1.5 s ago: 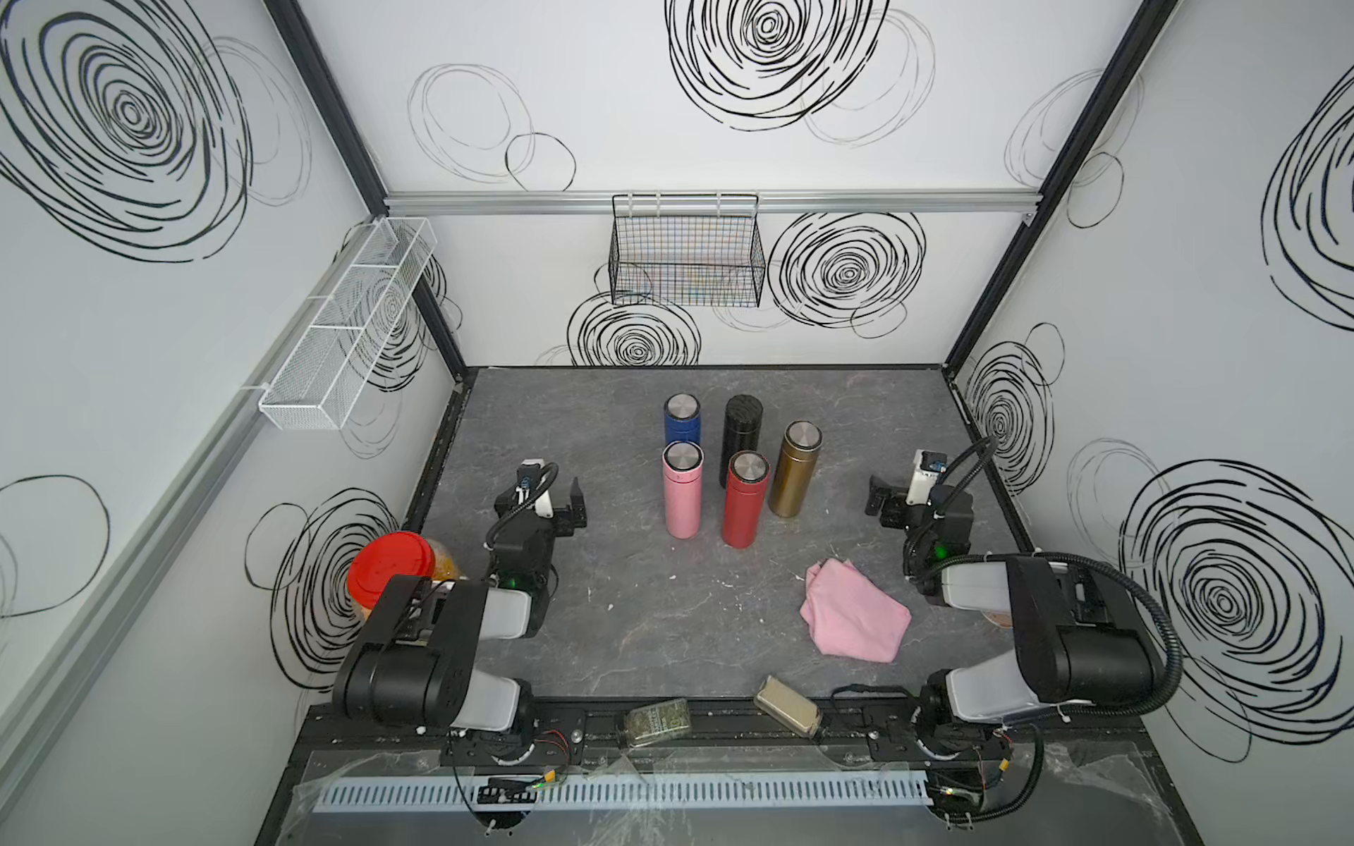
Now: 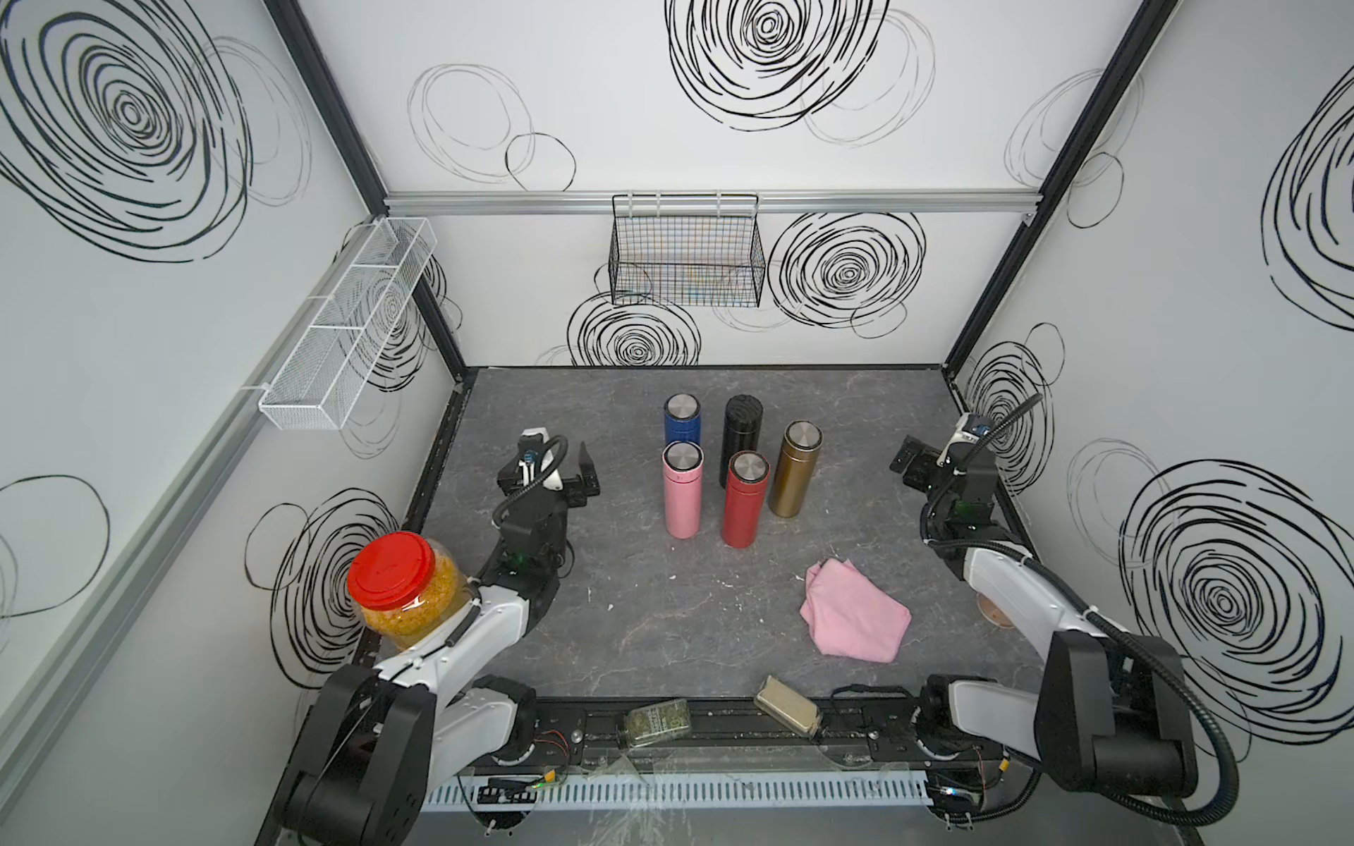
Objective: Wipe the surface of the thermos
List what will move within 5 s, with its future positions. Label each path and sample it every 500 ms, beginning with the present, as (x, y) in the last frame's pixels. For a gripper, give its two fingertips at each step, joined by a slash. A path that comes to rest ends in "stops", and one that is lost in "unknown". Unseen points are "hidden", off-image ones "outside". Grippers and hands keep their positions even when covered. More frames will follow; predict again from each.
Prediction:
pink thermos: (683, 491) (683, 491) (683, 491) (683, 491) (683, 491) (683, 491) (683, 491) (683, 491) (678, 495) (670, 503) (662, 512)
robot's left gripper: (525, 452)/(582, 446) (521, 500)/(565, 473) (599, 489)/(650, 480) (634, 464)/(693, 470) (652, 462)/(708, 473) (653, 454)/(706, 463) (658, 458)/(706, 466) (664, 462)/(703, 469) (654, 468)/(690, 474) (639, 478)/(676, 482) (637, 489)/(673, 493)
robot's right gripper: (907, 439)/(960, 460) (905, 475)/(958, 503) (849, 524)/(901, 543) (838, 544)/(889, 565) (836, 542)/(885, 564) (837, 540)/(886, 563) (838, 542)/(886, 565) (836, 544)/(882, 566) (809, 598)/(863, 610) (823, 606)/(864, 618) (837, 611)/(840, 612)

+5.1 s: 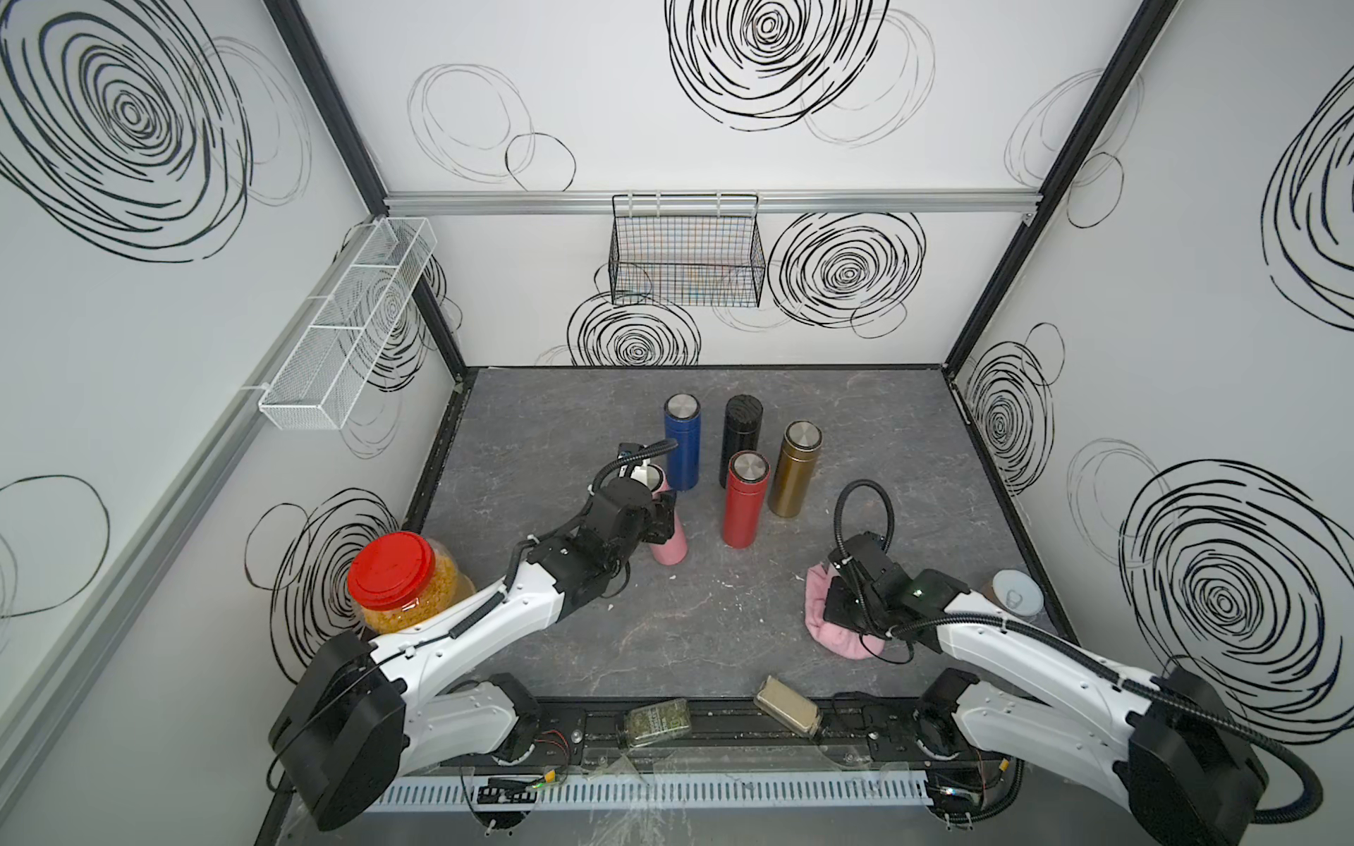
pink thermos: (660, 514) (661, 515) (662, 515) (661, 517) (658, 521) (654, 525) (649, 532) (646, 540) (641, 544) stops
pink cloth: (844, 611) (838, 608) (832, 605) (815, 597) (754, 569) (694, 541) (686, 559) (677, 572) (660, 576) (663, 587) (657, 590)
robot's left gripper: (636, 489)/(672, 493) (636, 490)/(672, 493) (636, 490)/(672, 493) (639, 491)/(674, 495) (641, 496)/(676, 498) (631, 500)/(666, 501) (625, 509)/(661, 509) (622, 511)/(659, 509) (612, 515)/(649, 509) (605, 522)/(641, 512) (599, 525)/(634, 512)
robot's right gripper: (835, 607)/(838, 608) (804, 598)/(858, 611) (819, 608)/(847, 614) (805, 590)/(808, 591) (755, 573)/(758, 573) (691, 549)/(693, 548) (681, 562)/(683, 562) (655, 563)/(657, 562) (667, 595)/(670, 594) (659, 590)/(662, 589) (622, 585)/(625, 583)

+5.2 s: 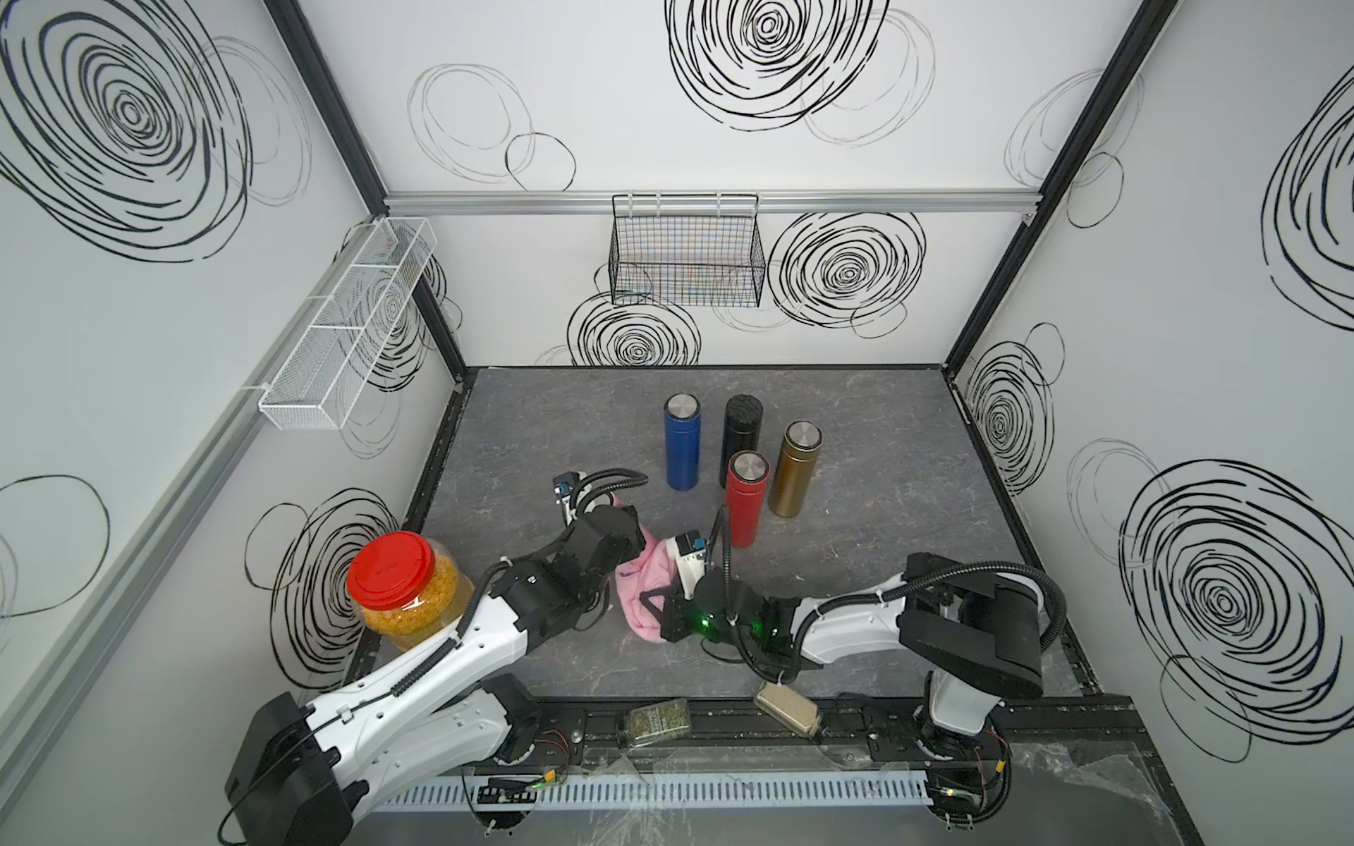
pink thermos: (628, 548) (624, 550) (650, 566) (672, 581) (677, 587) (682, 594) (684, 602) (686, 608) (680, 603) (665, 586) (653, 575)
pink cloth: (650, 588) (633, 580) (674, 580) (708, 580) (714, 583) (719, 586) (716, 586) (707, 572) (708, 579) (687, 616) (669, 622)
robot's left gripper: (597, 525)/(631, 511) (595, 526)/(629, 512) (611, 529)/(648, 525) (647, 542)/(683, 560) (666, 560)/(696, 589) (673, 562)/(702, 593) (678, 566)/(704, 599) (684, 572)/(709, 607) (677, 568)/(703, 601) (636, 541)/(672, 556) (619, 537)/(657, 535)
robot's right gripper: (643, 592)/(646, 591) (614, 577)/(617, 575) (677, 593)/(680, 593) (703, 603)/(705, 603) (709, 571)/(712, 571) (713, 597)/(716, 597) (704, 578)/(706, 577) (694, 584)/(697, 584) (692, 579)/(695, 578) (685, 620)/(688, 618) (652, 617)/(655, 614)

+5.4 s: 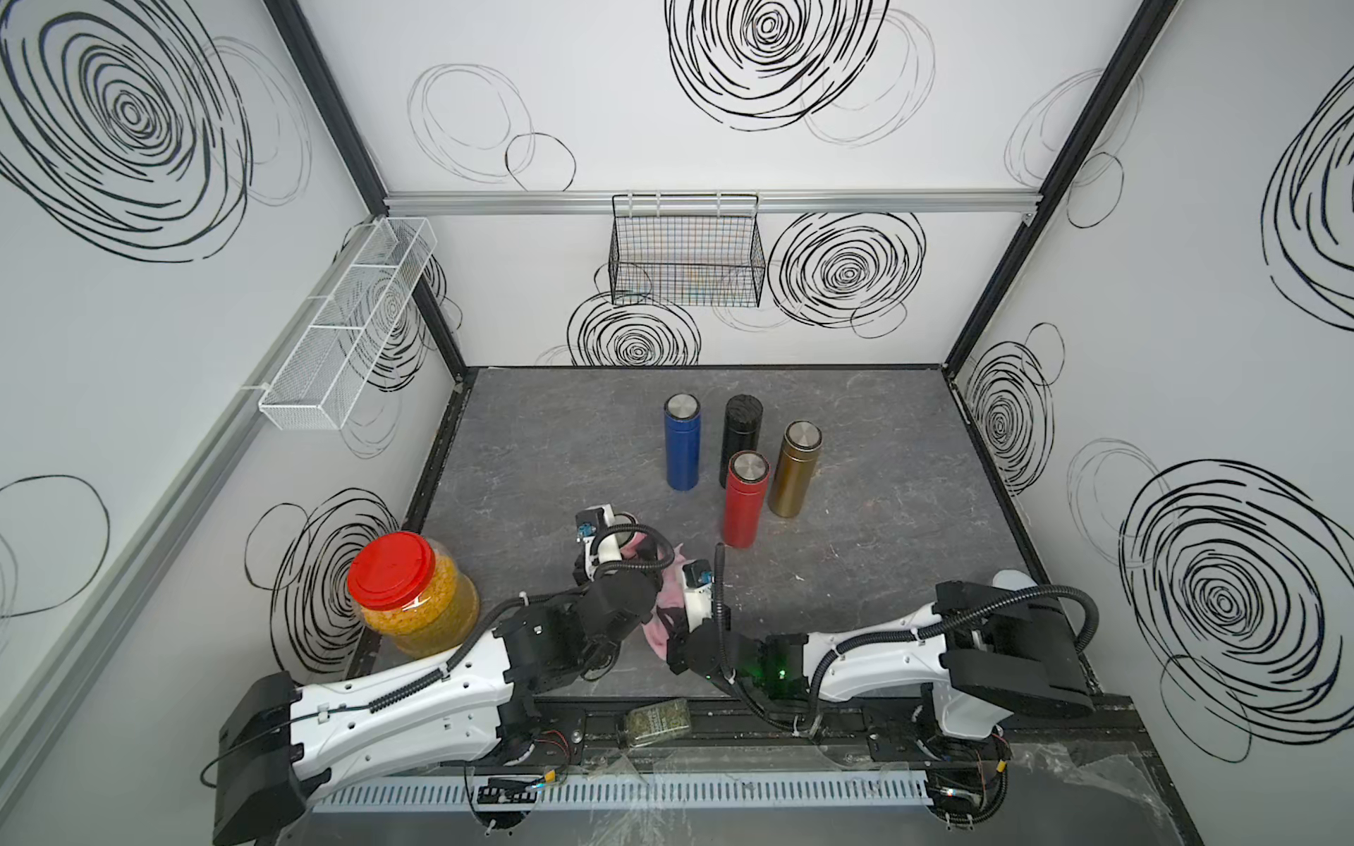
pink thermos: (647, 571) (653, 572) (673, 585) (691, 604) (689, 599) (685, 593) (683, 591) (682, 587) (680, 582) (666, 570) (640, 540)
pink cloth: (671, 609) (698, 588) (720, 561) (721, 577) (734, 562) (708, 535) (677, 541) (665, 541) (669, 538) (718, 559) (734, 574)
robot's left gripper: (614, 541)/(653, 536) (615, 534)/(655, 536) (671, 549)/(700, 579) (694, 569)/(715, 606) (686, 560)/(711, 595) (676, 556)/(704, 589) (676, 555)/(704, 586) (676, 553)/(704, 584) (676, 550)/(705, 579) (659, 537)/(692, 559) (600, 508)/(634, 502)
robot's right gripper: (661, 604)/(665, 603) (681, 606)/(684, 605) (724, 563)/(727, 563) (708, 586)/(711, 585) (729, 597)/(733, 596) (710, 523)/(712, 522) (656, 555)/(658, 554) (689, 584)/(690, 582) (654, 544)/(656, 543) (725, 568)/(727, 567) (727, 578)/(730, 577)

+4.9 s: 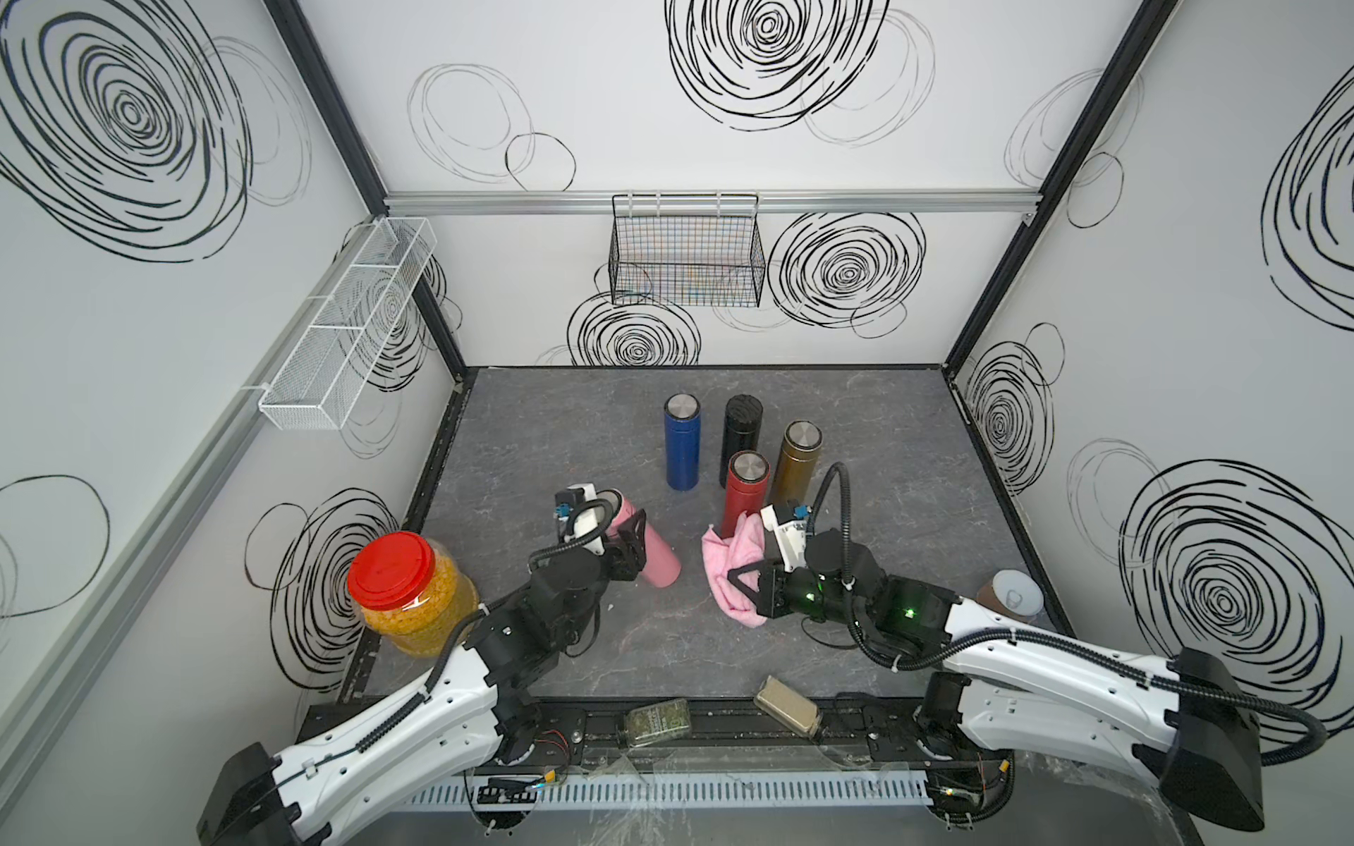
pink cloth: (736, 571) (728, 582) (704, 588) (726, 573) (726, 584) (719, 596) (713, 605) (715, 594) (732, 582) (718, 604) (734, 617)
robot's right gripper: (731, 574)/(734, 573) (720, 586)/(723, 586) (694, 593)/(696, 592) (725, 568)/(727, 567) (702, 598)/(704, 597) (731, 567)/(733, 566) (706, 609)/(708, 607) (707, 592)/(709, 590) (740, 583)/(742, 582) (697, 619)/(699, 617) (743, 604)/(745, 603)

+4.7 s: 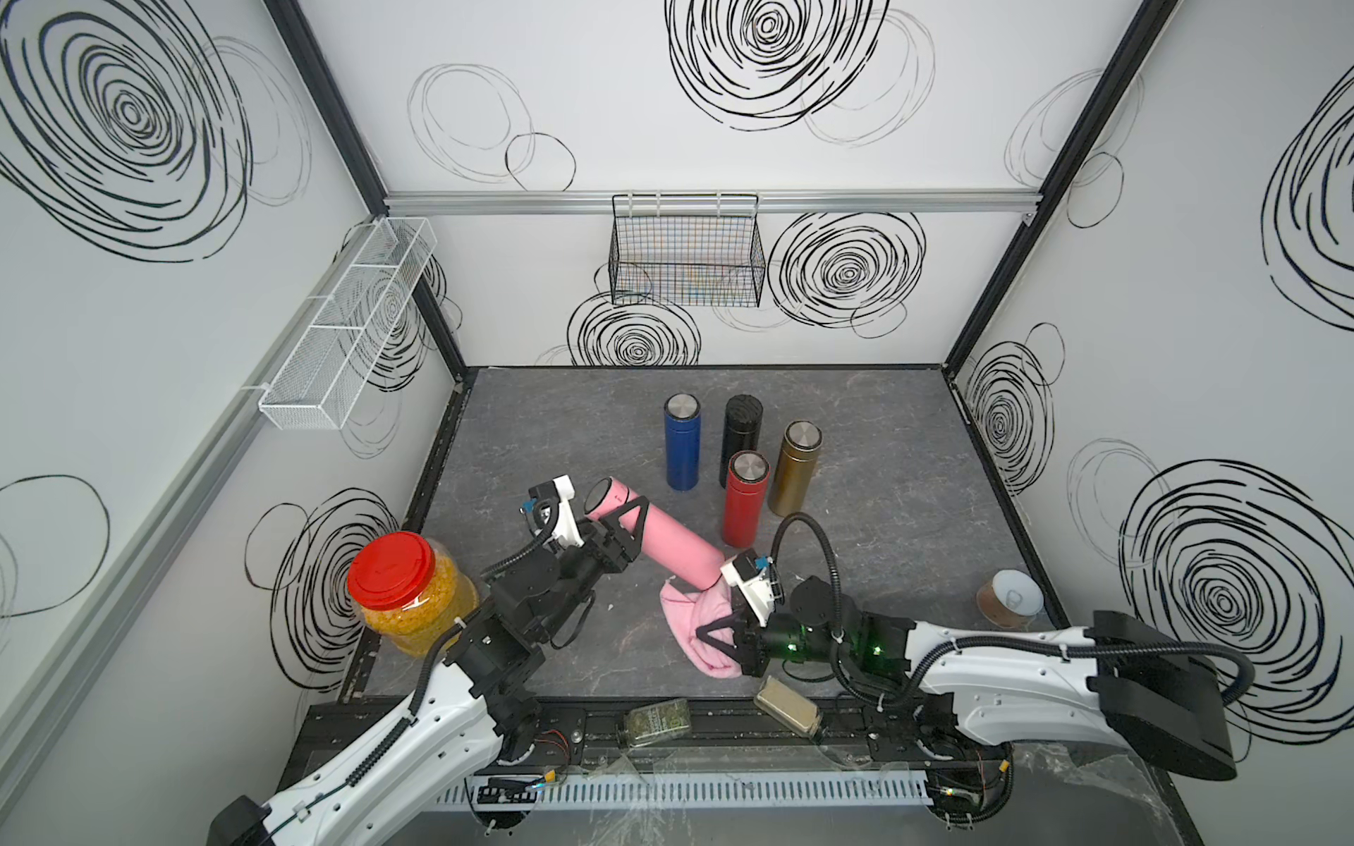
pink thermos: (656, 533) (640, 523) (625, 514) (624, 454) hidden hidden hidden hidden (618, 438) stops
pink cloth: (702, 626) (762, 609) (822, 591) (839, 574) (835, 566) (825, 561) stops
robot's left gripper: (622, 505)/(645, 500) (586, 491)/(620, 483) (584, 486)/(622, 479) (588, 423)/(627, 416) (603, 397)/(637, 393) (600, 405)/(634, 401) (594, 410)/(644, 404) (592, 387)/(647, 380) (644, 340)/(705, 334) (656, 372)/(707, 370) (663, 386)/(708, 384)
robot's right gripper: (698, 631)/(700, 628) (782, 596)/(784, 595) (822, 592)/(826, 593) (830, 573)/(833, 574) (827, 563)/(830, 564) (818, 561)/(821, 562) stops

